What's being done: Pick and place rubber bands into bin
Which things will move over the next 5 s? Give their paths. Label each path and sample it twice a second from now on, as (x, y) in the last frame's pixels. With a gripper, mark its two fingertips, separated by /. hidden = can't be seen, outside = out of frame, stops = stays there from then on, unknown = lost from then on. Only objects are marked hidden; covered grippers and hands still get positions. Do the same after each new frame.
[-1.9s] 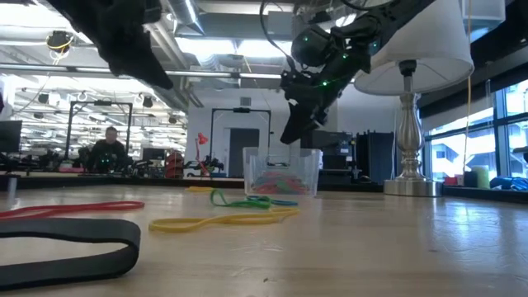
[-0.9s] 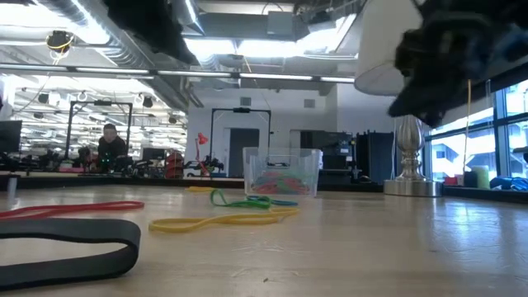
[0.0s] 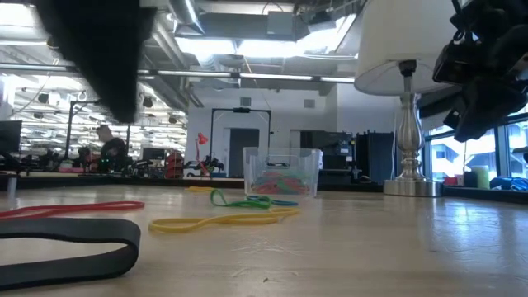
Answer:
wide black rubber band: (63, 252) (63, 252) (106, 74) (227, 85) (276, 113) (277, 153) (277, 177) stops
robot's left gripper: (130, 121)/(131, 112) outside (111, 111)/(111, 111) (251, 75)/(251, 75) (278, 147)/(278, 147) (278, 159)/(277, 159) (280, 123)/(282, 123) (232, 93)/(232, 93) (171, 117)/(171, 117) (137, 109)/(137, 109) (133, 110)/(133, 110)
robot's right gripper: (461, 138)/(460, 139) (459, 137)/(458, 138) (456, 135)/(455, 136) (423, 102)/(422, 104) (403, 110)/(403, 111) (400, 111)/(401, 112) (400, 110)/(400, 112) (393, 106)/(392, 107) (337, 101)/(336, 101) (288, 157)/(291, 158) (272, 211)/(286, 208)

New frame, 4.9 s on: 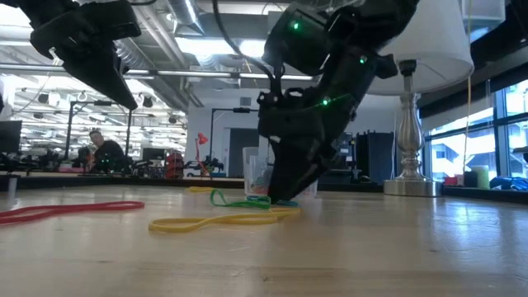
blue rubber band: (272, 201) (272, 200) (247, 160) (238, 122) (271, 129) (273, 155) (272, 173) stops
robot's left gripper: (135, 109)/(134, 109) (132, 110)/(132, 110) (130, 110)/(130, 110) (130, 110)/(130, 110) (125, 114)/(125, 114) (137, 108)/(137, 108) (157, 97)/(157, 97) (197, 121)/(197, 121) (185, 140)/(186, 140) (188, 157)/(192, 158) (197, 184)/(201, 185)
robot's right gripper: (270, 204)/(283, 203) (283, 220)/(286, 219) (238, 143)/(238, 143) (242, 93)/(242, 93) (273, 106)/(273, 106) (277, 143)/(278, 143) (274, 153)/(276, 153) (286, 107)/(286, 111) (299, 68)/(299, 70) (300, 67)/(300, 67) (371, 100)/(371, 100)

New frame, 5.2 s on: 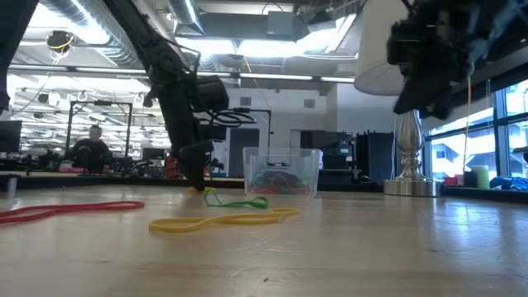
yellow rubber band: (200, 189) (221, 164) (271, 116) (291, 142) (295, 164) (298, 177) stops
robot's left gripper: (200, 191)/(202, 192) (217, 161)/(217, 161) (266, 92)/(266, 92) (291, 129)/(291, 129) (295, 141)/(300, 141) (297, 93)/(301, 91) (249, 83)/(249, 83) (179, 64)/(179, 64) (124, 52)/(124, 52) (97, 70)/(97, 70) (122, 78)/(121, 78)
robot's right gripper: (394, 109)/(394, 110) (436, 144)/(435, 144) (443, 163)/(442, 164) (456, 162)/(456, 162) (457, 162)/(457, 162) (449, 153)/(448, 154) (376, 92)/(376, 92) (303, 90)/(303, 90) (239, 156)/(241, 157) (243, 187)/(250, 186) (255, 210)/(260, 208)

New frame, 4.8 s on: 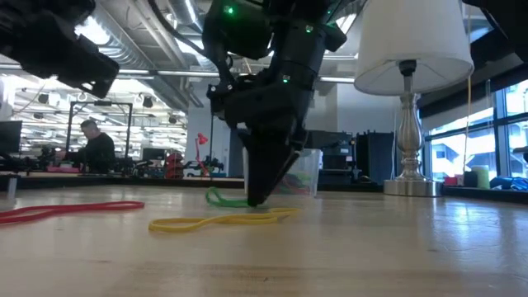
green rubber band: (236, 199) (246, 177) (273, 130) (286, 132) (290, 166) (290, 174) stops
robot's left gripper: (112, 73)/(112, 73) (136, 79)/(136, 79) (156, 88)/(156, 88) (173, 77)/(173, 76) (171, 89)/(171, 89) (144, 63)/(144, 63) (168, 59)/(168, 59) (235, 78)/(235, 78) (236, 86)/(236, 85) (229, 102)/(231, 98) (74, 199)/(90, 200)
robot's right gripper: (252, 207)/(259, 204) (257, 165)/(258, 165) (284, 83)/(284, 83) (293, 130)/(294, 130) (294, 132)/(302, 133) (311, 96)/(315, 99) (378, 93)/(378, 94) (441, 103)/(440, 104) (431, 106)/(430, 107) stops

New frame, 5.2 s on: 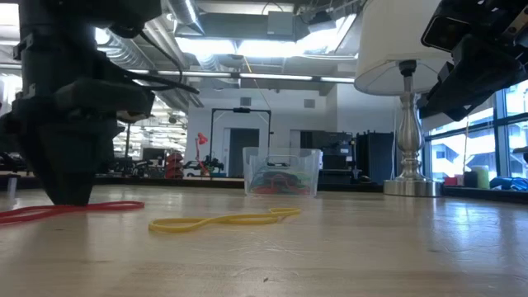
red rubber band: (64, 211) (65, 210) (244, 132) (257, 153) (269, 174) (272, 179) stops
long yellow rubber band: (224, 220) (224, 220) (224, 220) (224, 220) (224, 220) (224, 220) (224, 220) (224, 220) (224, 220) (224, 220) (248, 198)
robot's left gripper: (61, 208)/(78, 211) (72, 208)/(72, 208) (224, 93)/(224, 93) (274, 85)/(274, 85) (270, 153)/(270, 153) (266, 137)/(271, 138) (242, 89)/(247, 86) (185, 96)/(186, 92) (121, 87)/(121, 87) (105, 84)/(104, 84) (103, 88)/(103, 88)
robot's right gripper: (432, 107)/(430, 108) (431, 107)/(430, 108) (421, 109)/(420, 110) (385, 114)/(385, 115) (372, 114)/(373, 115) (372, 114)/(373, 115) (372, 114)/(372, 115) (335, 96)/(335, 101) (280, 143)/(276, 146) (287, 215)/(288, 214) (297, 208)/(297, 208)

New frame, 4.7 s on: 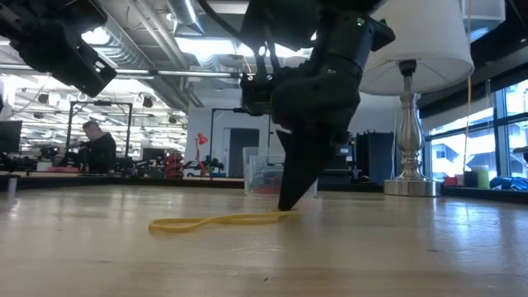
long yellow rubber band: (224, 220) (264, 182) (287, 104) (281, 133) (281, 160) (283, 174) stops
robot's left gripper: (99, 86)/(99, 86) (112, 90)/(112, 89) (131, 85)/(131, 85) (146, 82)/(146, 81) (150, 90)/(149, 89) (157, 90)/(157, 90) (175, 76)/(175, 76) (148, 72)/(147, 72) (131, 64)/(131, 64) (129, 67)/(129, 67) (124, 61)/(123, 61)
robot's right gripper: (296, 228)/(297, 226) (289, 148)/(289, 148) (292, 55)/(292, 55) (282, 99)/(282, 99) (281, 150)/(282, 150) (292, 141)/(295, 142) (288, 121)/(291, 123) (284, 118)/(288, 121) (281, 115)/(285, 119) (277, 109)/(282, 114) (286, 104)/(291, 110)

